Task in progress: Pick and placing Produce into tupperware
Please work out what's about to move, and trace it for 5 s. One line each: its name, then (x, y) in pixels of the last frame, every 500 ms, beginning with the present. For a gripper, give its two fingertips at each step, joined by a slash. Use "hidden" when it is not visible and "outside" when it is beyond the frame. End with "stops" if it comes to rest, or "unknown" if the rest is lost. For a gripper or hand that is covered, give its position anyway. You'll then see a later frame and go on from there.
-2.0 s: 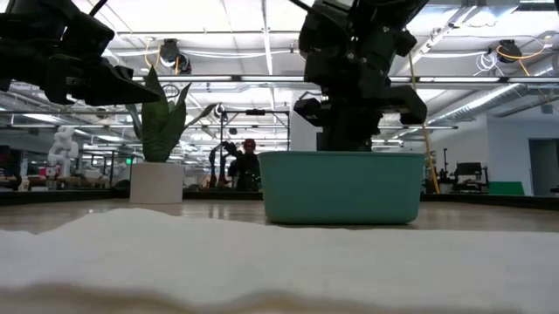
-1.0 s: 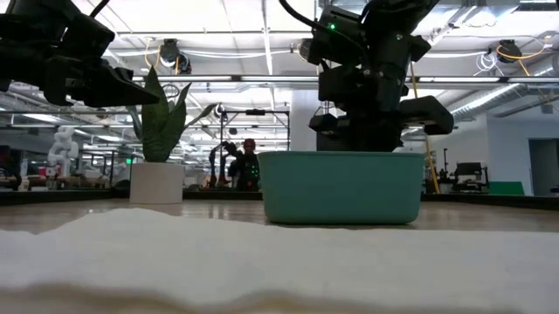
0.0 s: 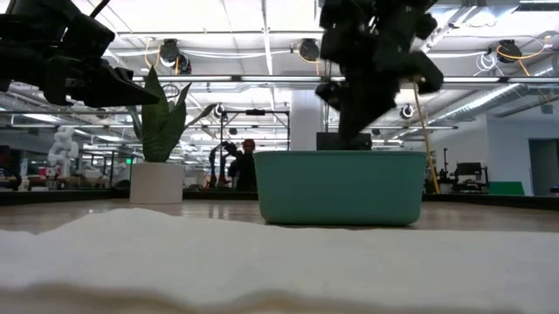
robot's left gripper: (160, 99)/(158, 99) (160, 99)/(158, 99) (160, 99)/(158, 99) (161, 101)/(160, 101) (161, 101)/(160, 101) (162, 102)/(161, 102) (166, 87)/(165, 86) (202, 28)/(202, 27) (261, 10)/(261, 8) (290, 16)/(290, 15) (292, 26)/(292, 24)
robot's right gripper: (345, 126)/(345, 126) (349, 45)/(349, 45) (385, 34)/(385, 34) (407, 41)/(407, 41) (417, 61)/(417, 61) (420, 62)/(420, 62) (420, 63)/(420, 63) (420, 63)/(420, 63) (420, 68)/(420, 68) (420, 72)/(420, 72) (420, 73)/(420, 73)

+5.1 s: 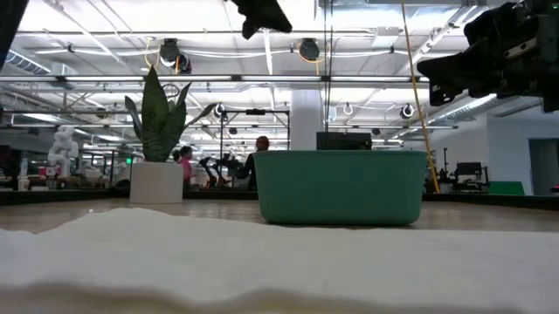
robot's left gripper: (292, 30)/(293, 28) (293, 69)/(293, 68) (292, 80)/(292, 79) (291, 82)/(292, 79) (282, 88)/(285, 78) (280, 99)/(285, 88) (280, 148)/(290, 139) (280, 159)/(293, 154) (266, 186)/(280, 184) (280, 186)/(295, 182) (275, 200)/(290, 198)
robot's right gripper: (420, 73)/(420, 73) (420, 74)/(420, 74) (420, 74)/(420, 74) (420, 75)/(420, 75) (420, 75)/(420, 75) (420, 76)/(420, 76) (420, 81)/(420, 81) (420, 86)/(420, 86) stops

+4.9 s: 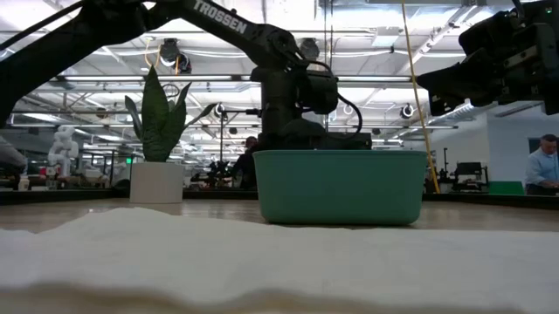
red strawberry: hidden hidden hidden hidden hidden (276, 147) (275, 115) (277, 84) (280, 68) (292, 54) (320, 15)
robot's left gripper: (276, 198)/(291, 195) (271, 208)/(285, 206) (274, 208)/(287, 206) (276, 208)/(284, 207) (269, 201)/(274, 200) (273, 163)/(278, 161) (275, 124)/(279, 119) (282, 79)/(285, 71) (283, 75)/(286, 67) (299, 61)/(301, 50) (325, 25)/(325, 9)

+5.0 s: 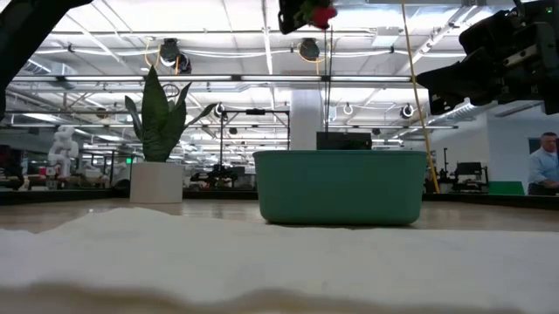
red strawberry: (320, 15) hidden (341, 44) (331, 100) (329, 133) hidden hidden hidden hidden hidden hidden
robot's left gripper: (325, 25)/(325, 9) outside (352, 50)/(342, 30) (343, 120)/(325, 108) (342, 133)/(319, 124) (327, 177)/(305, 169) (323, 198)/(300, 192) (323, 207)/(299, 205) (326, 208)/(301, 207) (326, 209)/(300, 209) (336, 207)/(309, 208)

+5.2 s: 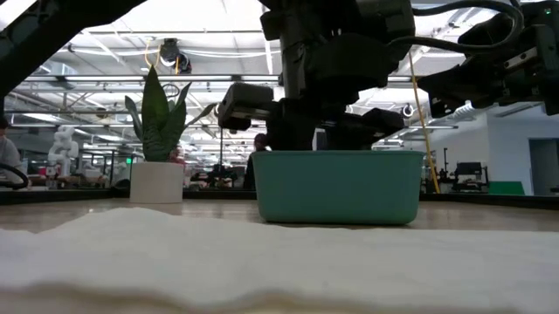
robot's left gripper: (340, 208)/(313, 208) (336, 220)/(307, 222) (343, 222)/(305, 225) (350, 210)/(308, 215) (353, 177)/(313, 184) (336, 113)/(312, 113) (309, 116)/(307, 116) (305, 54)/(305, 54) outside outside (208, 0)/(208, 0)

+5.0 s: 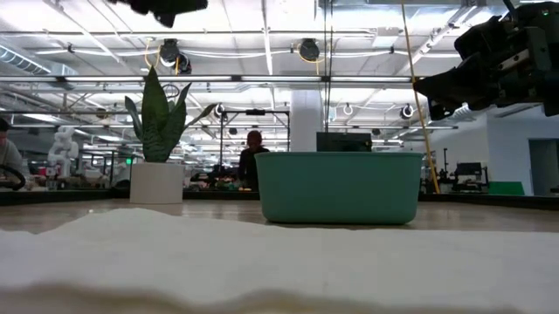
robot's left gripper: (208, 0)/(208, 0) (204, 34)/(204, 34) (187, 51)/(187, 51) (189, 63)/(189, 63) (178, 41)/(178, 41) (171, 56)/(171, 56) (166, 56)/(166, 56) stops
robot's right gripper: (417, 91)/(417, 91) (416, 94)/(416, 94) (416, 94)/(416, 94) (408, 79)/(408, 79) (409, 71)/(409, 71) (411, 75)/(411, 75) (419, 88)/(419, 88) (450, 112)/(450, 112) (443, 148)/(443, 148) (430, 163)/(430, 163) (418, 162)/(418, 162)

